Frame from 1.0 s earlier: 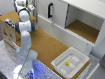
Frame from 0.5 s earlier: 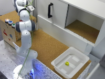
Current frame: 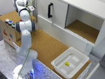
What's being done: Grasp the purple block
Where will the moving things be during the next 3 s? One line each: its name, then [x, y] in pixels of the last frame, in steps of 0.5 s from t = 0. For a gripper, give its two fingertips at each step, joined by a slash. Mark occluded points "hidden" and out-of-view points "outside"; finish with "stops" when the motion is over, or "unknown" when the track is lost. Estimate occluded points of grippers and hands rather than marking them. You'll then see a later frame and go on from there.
purple block: hidden hidden hidden hidden hidden [35, 28] [37, 30]
gripper: [24, 16]/[22, 17] [25, 15]/[24, 16] [28, 14]/[26, 15] [32, 17]/[29, 17] [34, 23]/[32, 22] [37, 27]/[35, 26] [41, 30]/[39, 29]

